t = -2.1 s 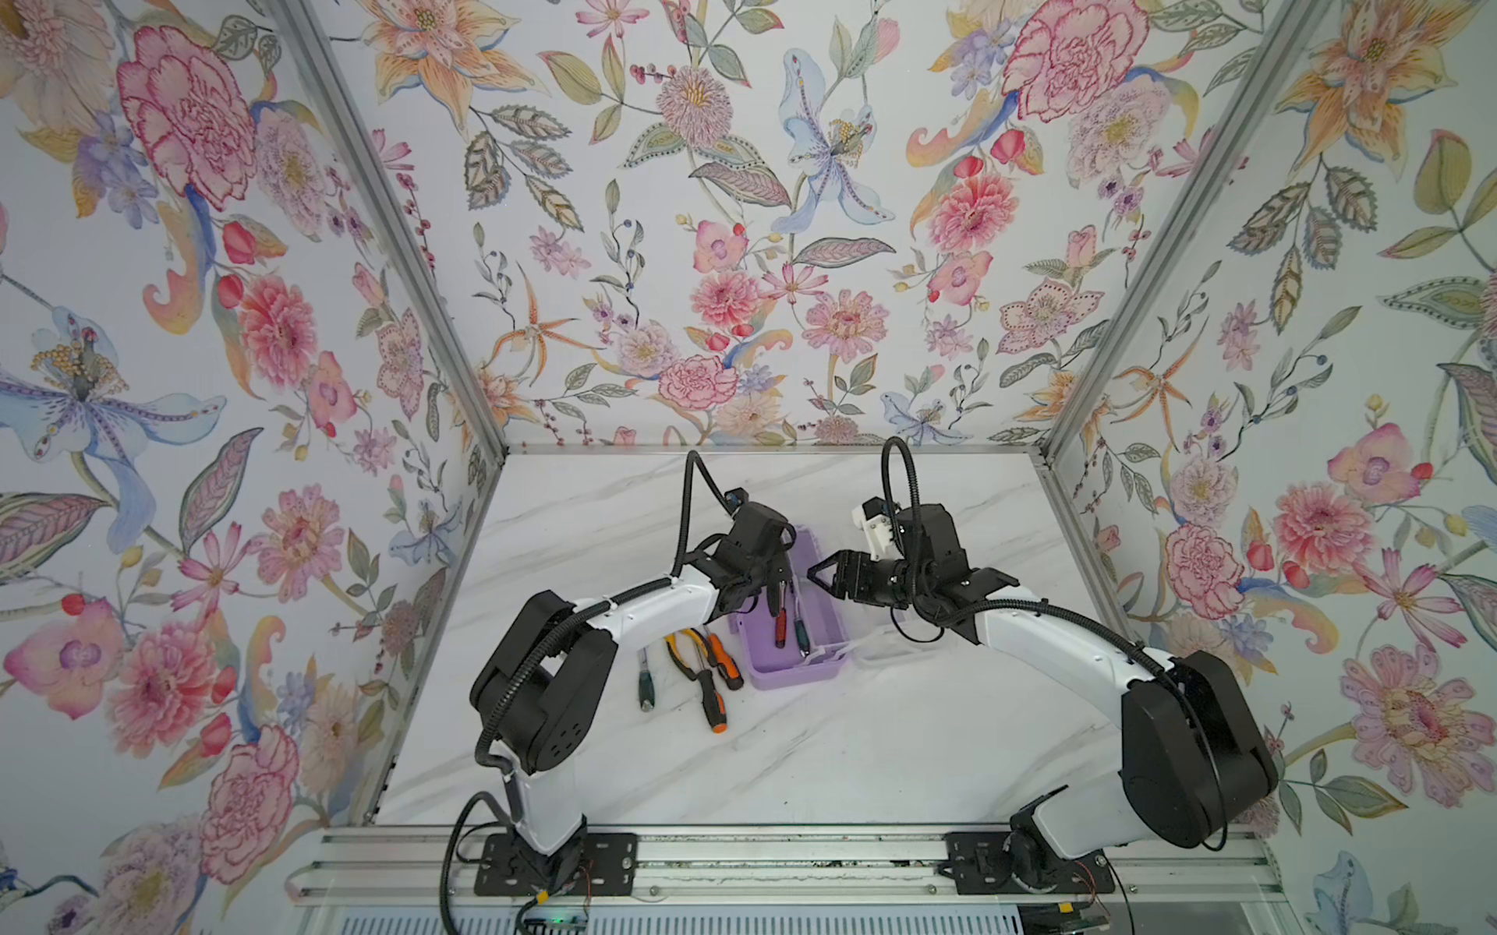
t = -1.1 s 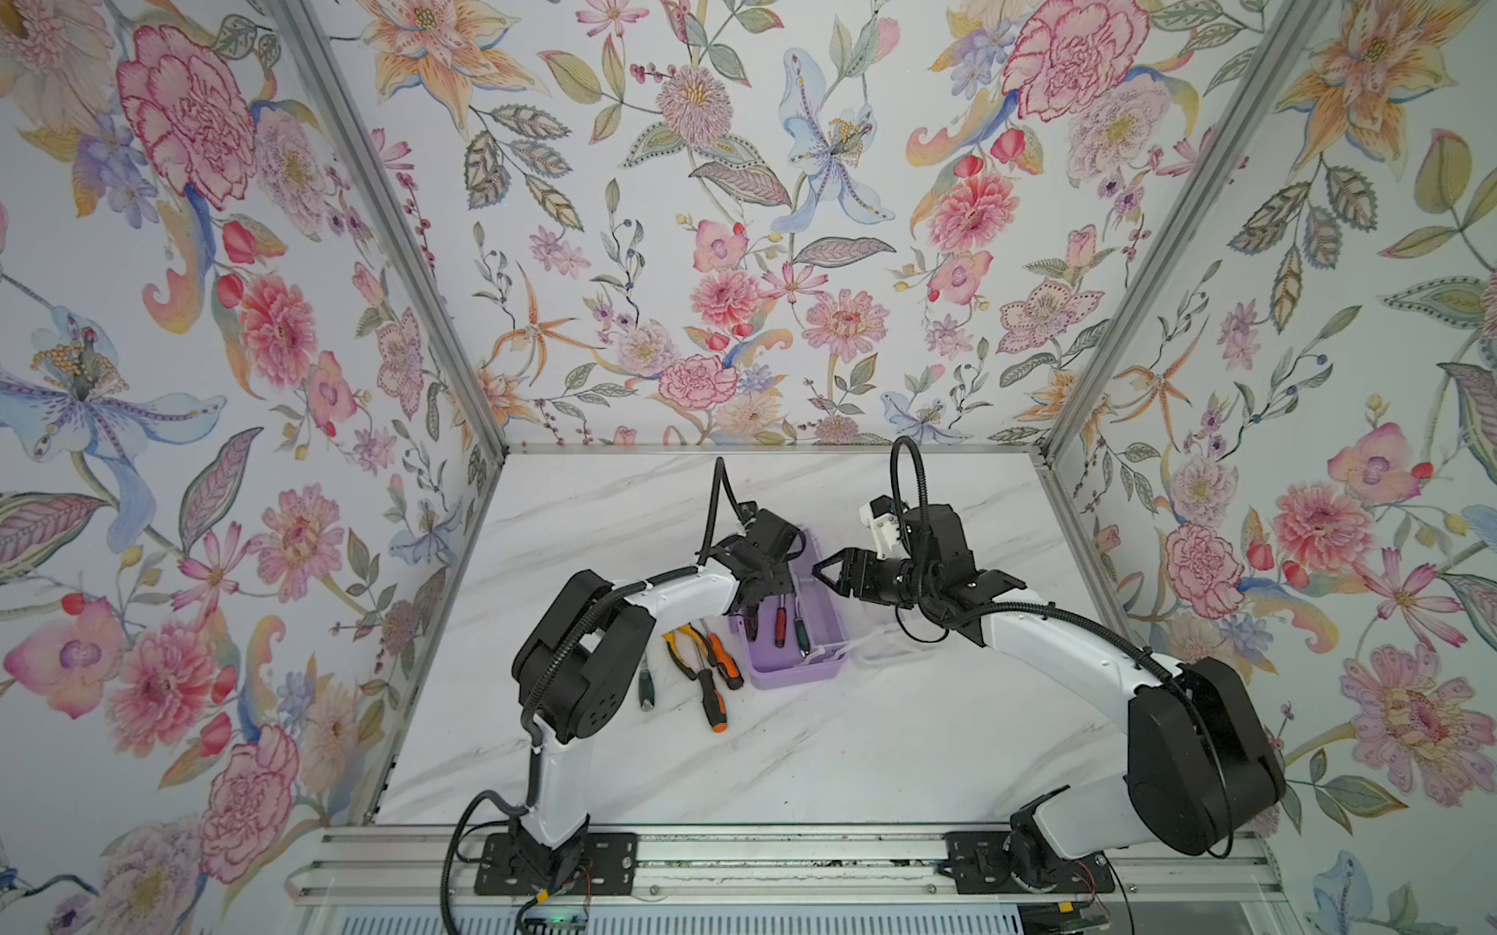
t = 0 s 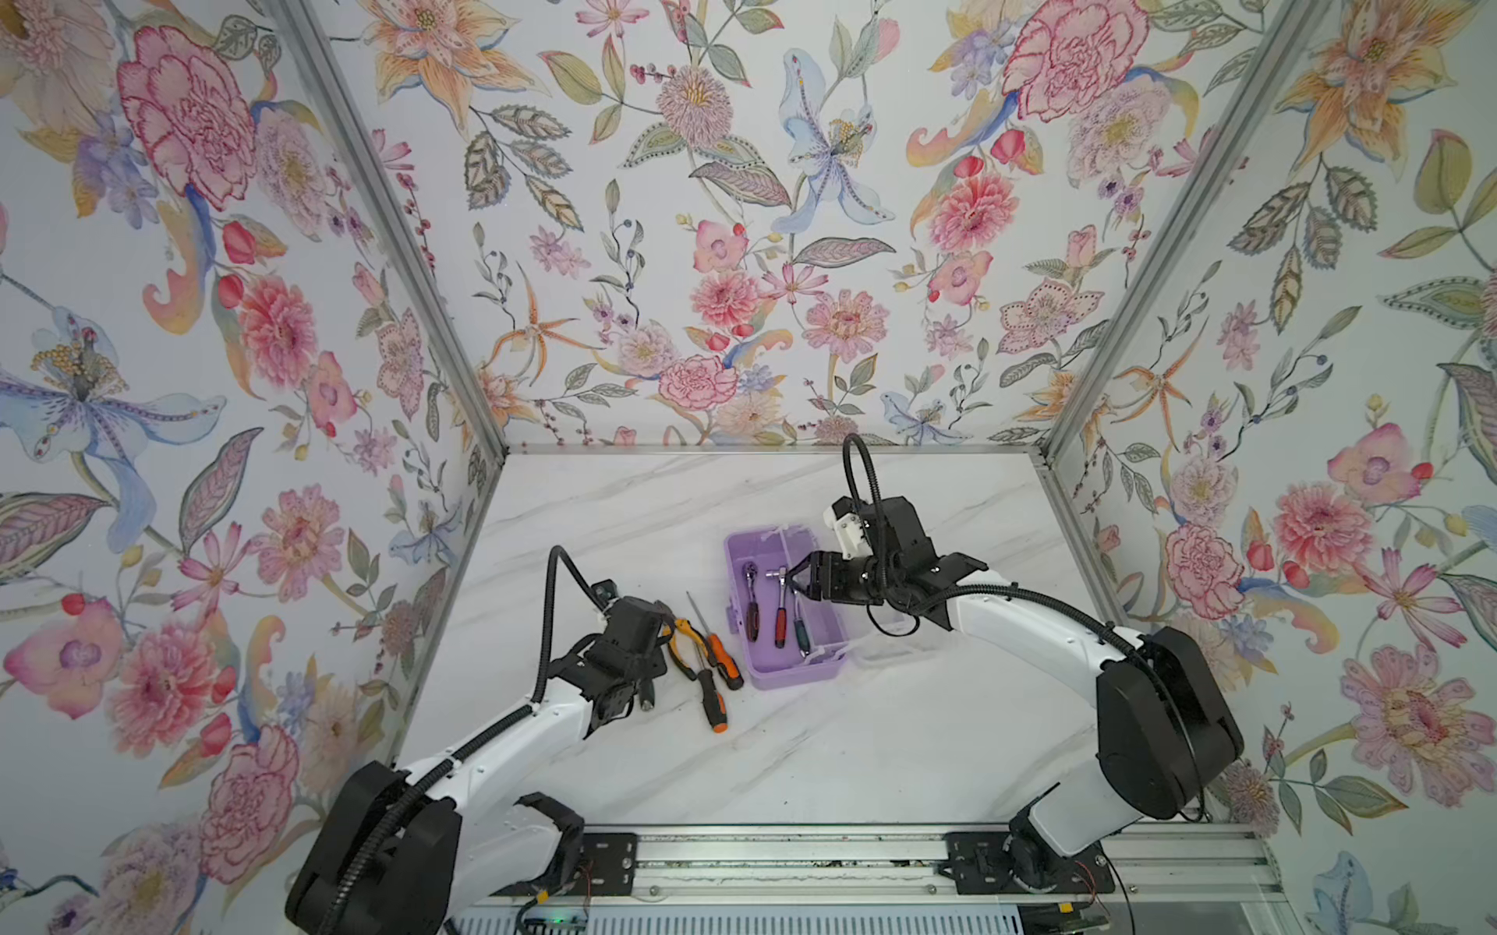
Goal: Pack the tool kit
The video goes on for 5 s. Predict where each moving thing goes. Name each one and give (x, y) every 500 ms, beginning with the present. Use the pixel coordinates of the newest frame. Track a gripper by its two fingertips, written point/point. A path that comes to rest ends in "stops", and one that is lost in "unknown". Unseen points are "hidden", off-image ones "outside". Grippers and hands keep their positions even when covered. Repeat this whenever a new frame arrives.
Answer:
green-handled ratchet: (643, 671) (643, 671) (645, 669) (646, 666) (685, 613) (741, 584) (758, 597) stops
robot's left gripper: (621, 652)/(649, 643) (637, 658)/(658, 651) (639, 651)/(655, 646) (641, 645)/(647, 643) (664, 588)/(670, 587) (752, 552)/(758, 551) (769, 574)/(774, 573) (768, 579)/(778, 577) (760, 562)/(776, 560) (673, 610)/(691, 604) (625, 663)/(638, 654)
robot's right gripper: (787, 578)/(814, 582) (782, 580)/(810, 584) (781, 583)/(809, 587) (782, 583)/(810, 586) (784, 581)/(812, 585) (797, 574)/(824, 579) (811, 574)/(840, 580) (814, 574)/(844, 580) (814, 566)/(844, 570) (735, 566)/(767, 554) (676, 620)/(695, 605)

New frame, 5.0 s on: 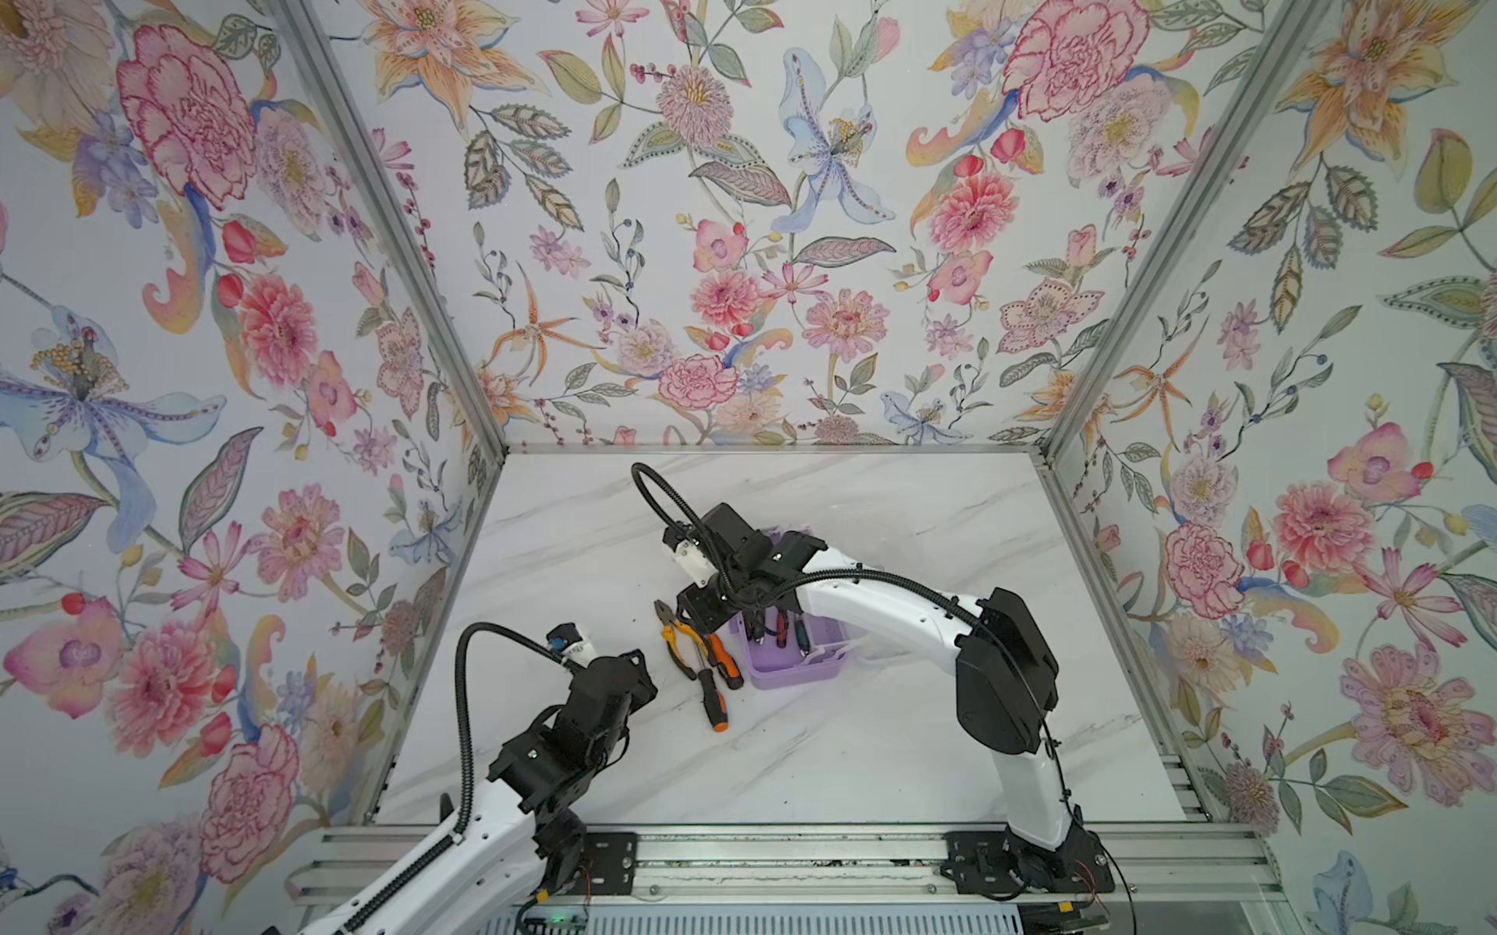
yellow and black pliers: (681, 640) (681, 640) (681, 640) (681, 640) (678, 635) (710, 580) (769, 548) (817, 571) (819, 585) (819, 587) hidden
robot's left gripper: (627, 663)/(640, 654) (622, 666)/(633, 656) (625, 662)/(636, 652) (625, 662)/(636, 652) (623, 662)/(634, 652) (624, 649)/(636, 640) (634, 640)/(646, 632) (635, 640)/(648, 632) (635, 643)/(650, 634) (631, 652)/(647, 643) (652, 675)/(676, 666)
robot's right gripper: (678, 617)/(698, 602) (678, 634)/(694, 618) (681, 637)/(693, 625) (685, 638)/(693, 630) (688, 634)/(693, 629) (688, 592)/(693, 587) (814, 546)/(820, 543) (825, 574)/(831, 571) (816, 588)/(833, 579) (756, 585)/(782, 569) (715, 620)/(740, 601)

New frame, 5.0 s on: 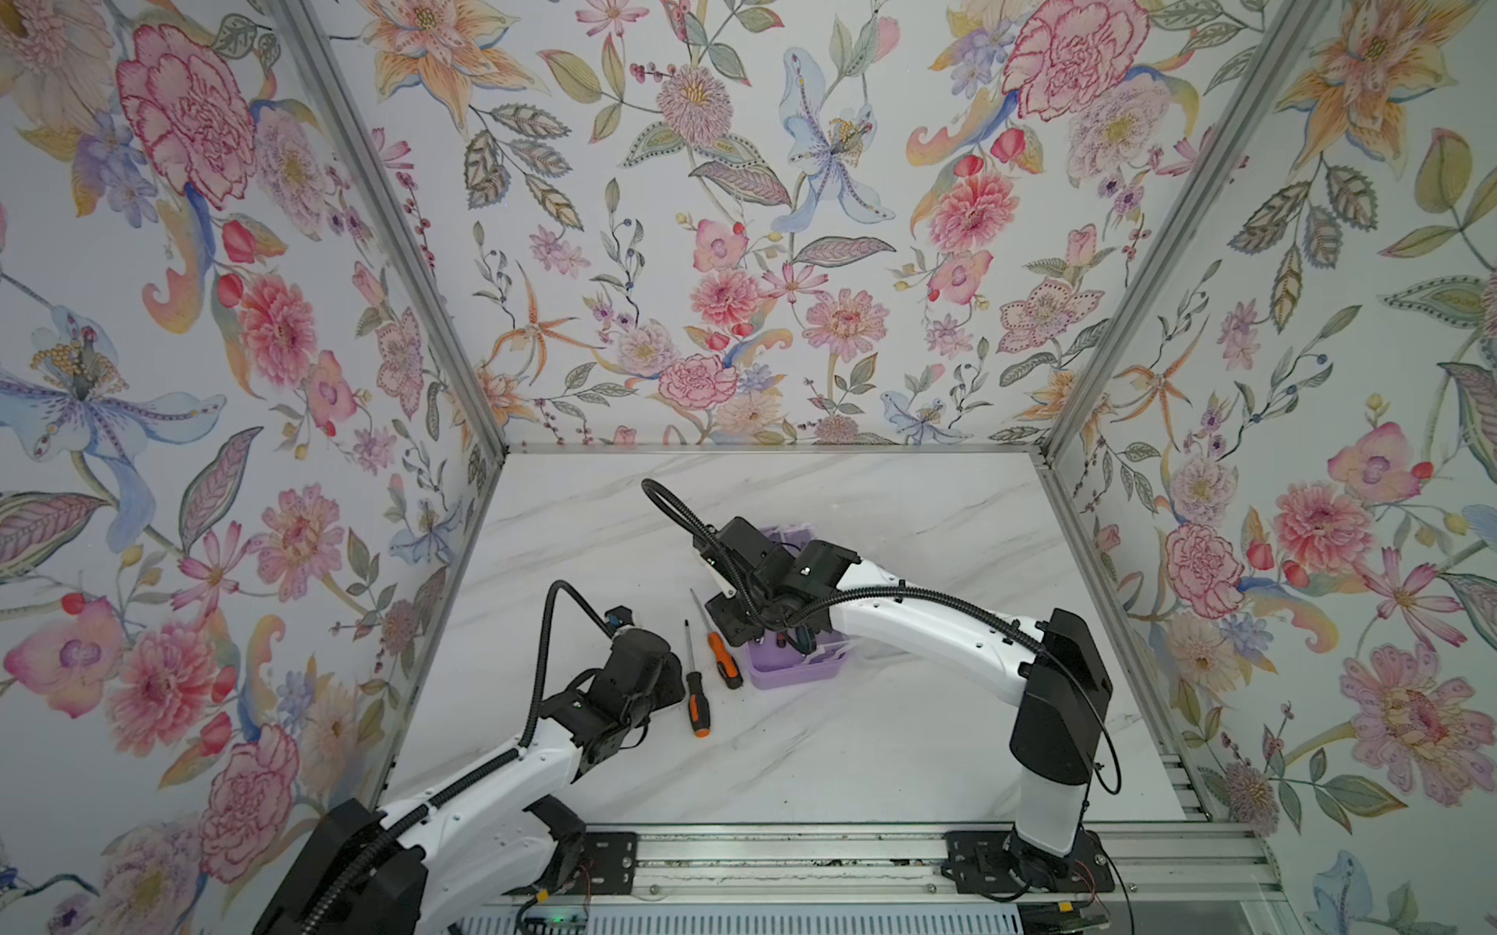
black screwdriver with orange end: (697, 678) (697, 678) (697, 678) (699, 678) (696, 671) (733, 622) (827, 565) (870, 552) (876, 565) stops
robot's left gripper: (656, 675)/(680, 666) (680, 668)/(704, 661) (690, 681)/(710, 676) (694, 675)/(708, 672) (687, 670)/(701, 667) (707, 605)/(721, 603) (831, 545)/(844, 542) (873, 547)/(885, 543) (867, 563)/(879, 560) (855, 553)/(879, 547) (735, 611)/(756, 607)
robot's right gripper: (716, 620)/(741, 601) (757, 609)/(784, 593) (782, 605)/(808, 592) (793, 594)/(820, 583) (795, 588)/(821, 579) (830, 549)/(857, 545) (898, 526)/(925, 529) (902, 534)/(928, 537) (906, 538)/(933, 541) (903, 538)/(933, 541) (774, 559)/(803, 550)

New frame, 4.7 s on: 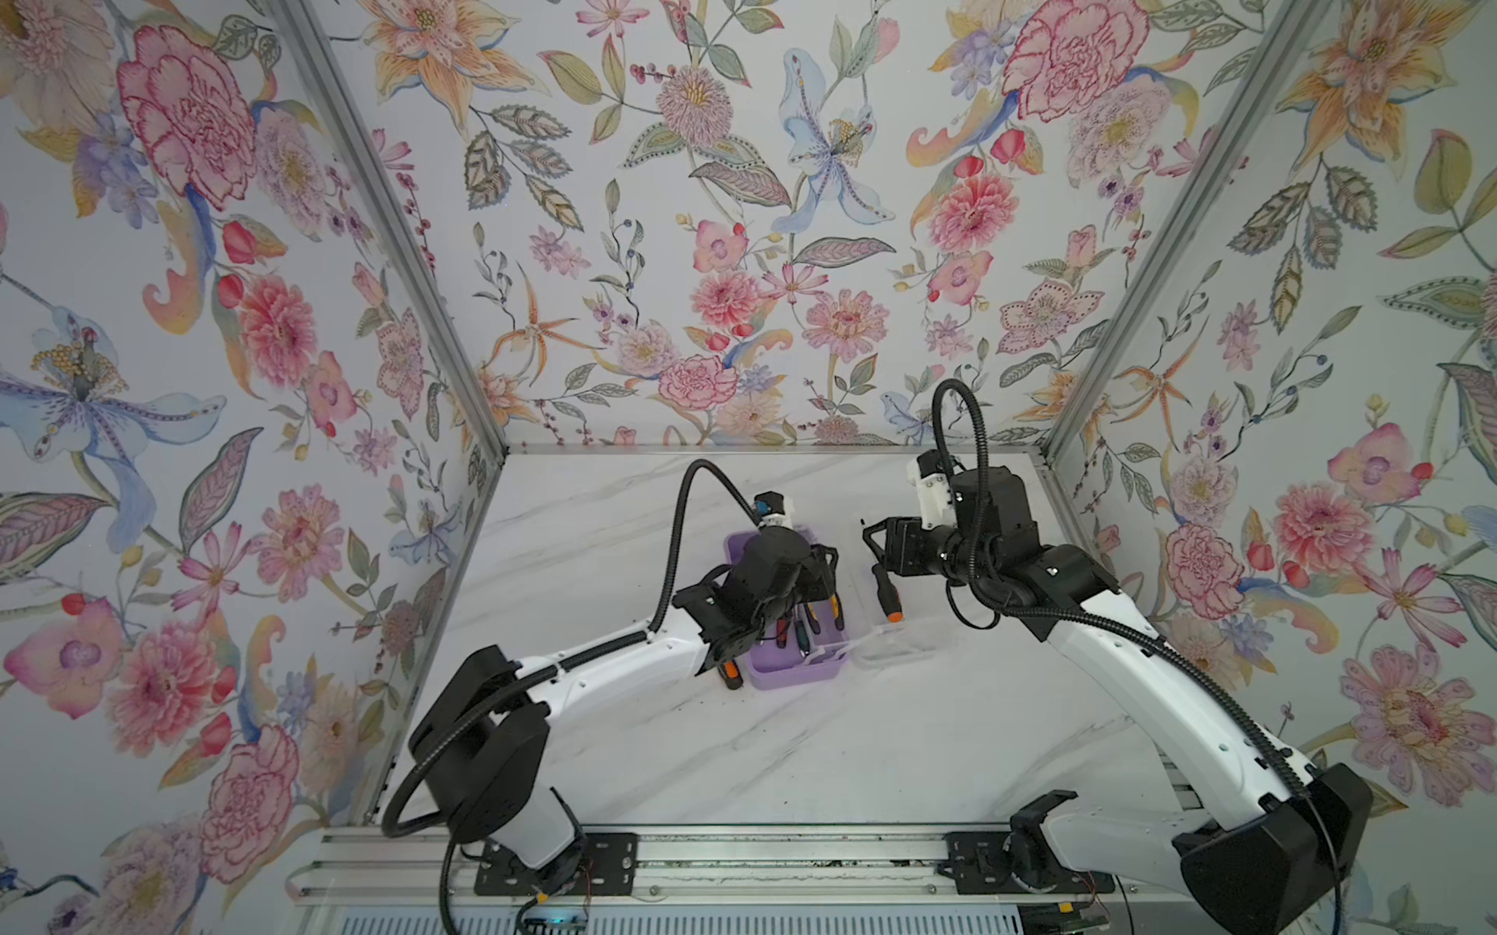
orange-handled screwdriver: (716, 640) (716, 640) (716, 640) (716, 640) (712, 642) (709, 643) (708, 627) (717, 535) (862, 506) (901, 540) (900, 552)
robot's left gripper: (814, 559)/(837, 554) (698, 643)/(717, 637) (664, 658)/(682, 651) (664, 663)/(682, 656) (662, 667)/(680, 660) (659, 671)/(676, 665) (665, 660)/(683, 655) (693, 592)/(710, 588) (734, 546)/(751, 544) (736, 543)/(752, 541) (729, 554)/(746, 551)
robot's right gripper: (865, 534)/(895, 533) (725, 583)/(752, 571) (674, 634)/(699, 617) (691, 648)/(716, 631) (688, 652)/(713, 635) (693, 657)/(712, 644) (700, 653)/(708, 647) (706, 545)/(716, 542) (852, 506)/(863, 505) (896, 545)/(907, 544) (890, 561)/(900, 559)

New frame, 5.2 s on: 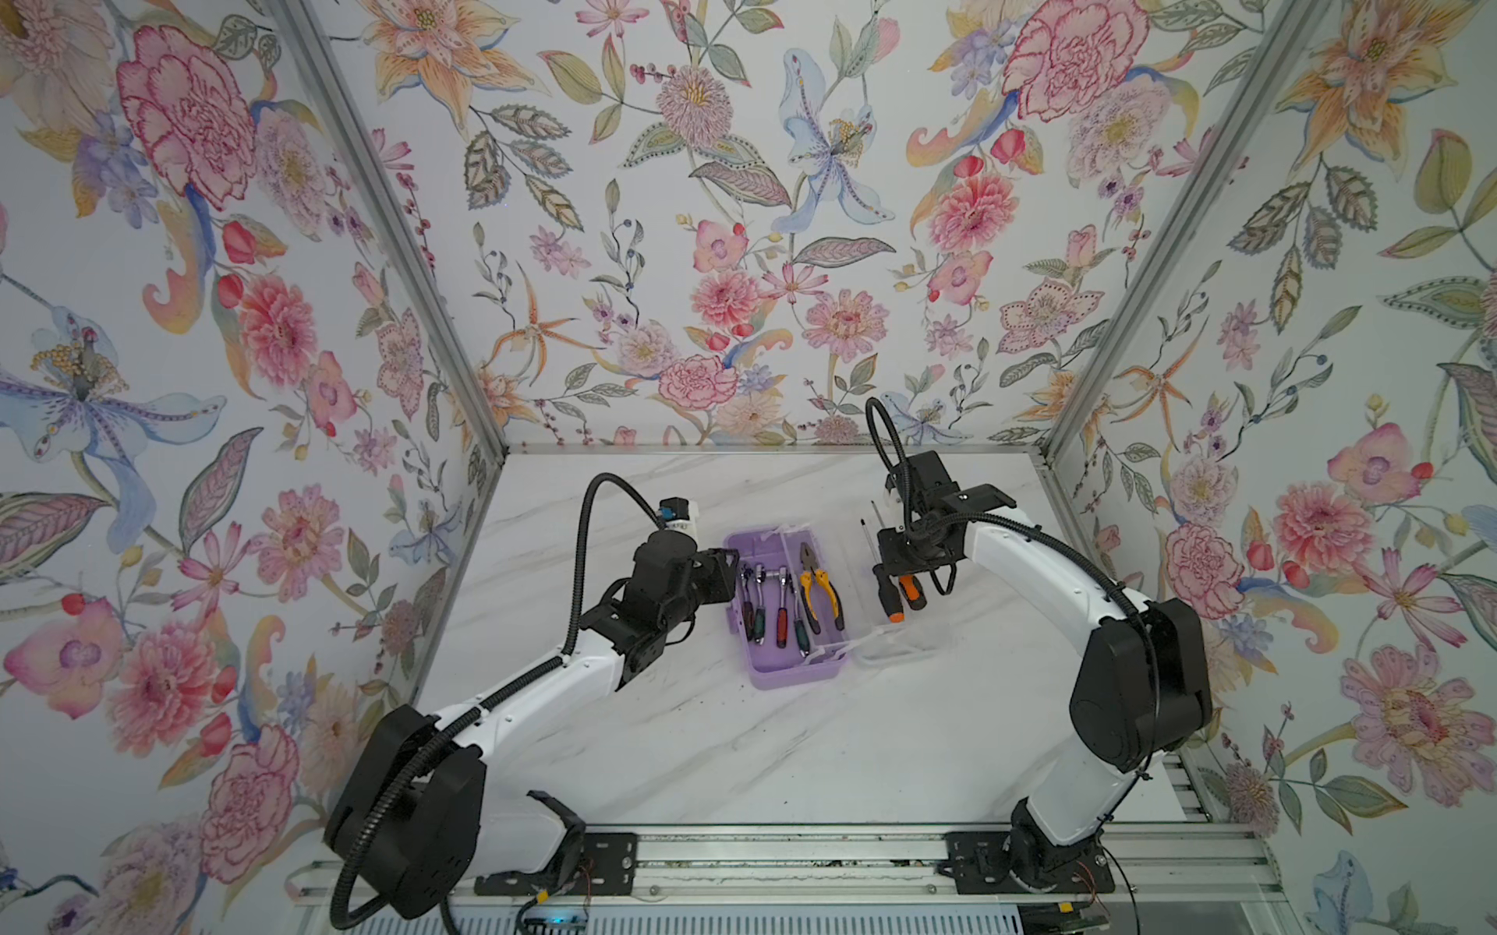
black screwdriver with orange end: (879, 570) (879, 570) (872, 573) (872, 573) (872, 573) (868, 570) (865, 570) (865, 570) (861, 569) (844, 562) (787, 563)
orange-handled screwdriver: (898, 556) (903, 563) (907, 568) (907, 568) (907, 568) (901, 566) (901, 566) (901, 566) (897, 565) (884, 561) (774, 565)
purple toolbox with clear lid: (828, 598) (828, 598) (828, 598) (828, 598) (828, 598) (823, 596) (821, 594) (821, 594) (820, 592) (815, 585) (786, 584)
robot's right gripper: (890, 562)/(901, 560) (894, 571)/(905, 569) (901, 534)/(939, 531) (966, 598)/(999, 617) (949, 612)/(976, 632) (938, 614)/(965, 632) (937, 629)/(964, 647) (920, 635)/(943, 651) (920, 632)/(922, 633) (925, 615)/(929, 616) (849, 552)/(853, 551)

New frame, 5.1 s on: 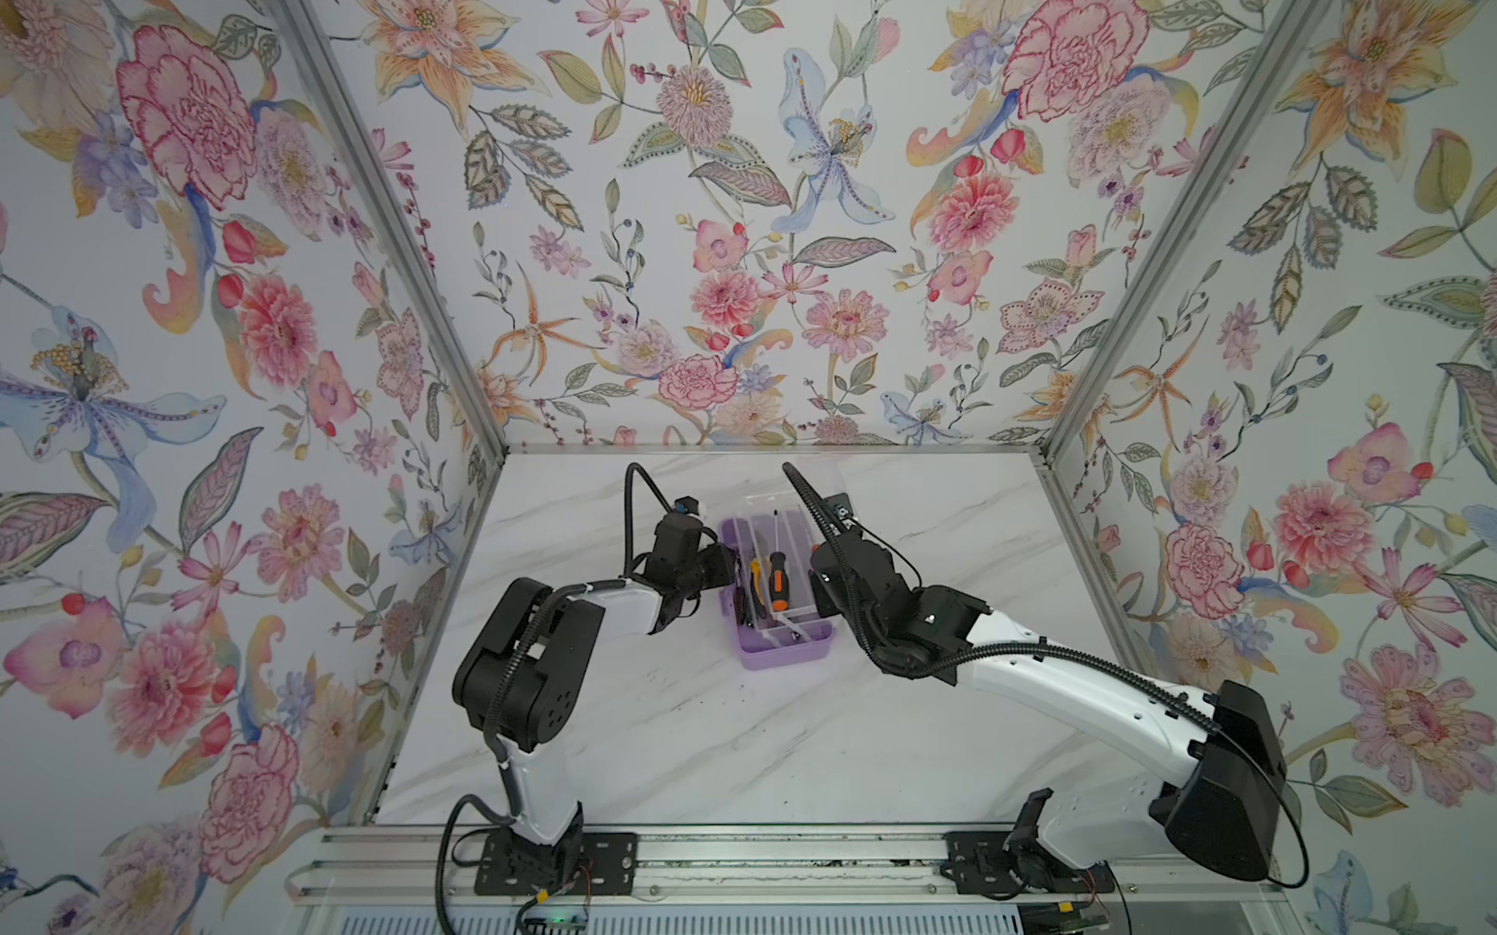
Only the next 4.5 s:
orange-handled screwdriver: (758, 566) hidden hidden (809, 580) stops
robot's left gripper: (727, 558)/(737, 556) (722, 564)/(734, 560) (739, 577)/(754, 574) (710, 569)/(732, 566) (687, 605)/(709, 601) (684, 620)/(706, 617) (700, 641)/(732, 647) (715, 640)/(745, 648) (726, 622)/(753, 629) (726, 615)/(753, 621)
robot's right gripper: (831, 554)/(836, 553) (744, 598)/(775, 581) (785, 555)/(814, 549) (780, 502)/(807, 500) (758, 483)/(782, 482) (766, 499)/(786, 497) (748, 539)/(773, 533) (757, 558)/(781, 554) stops

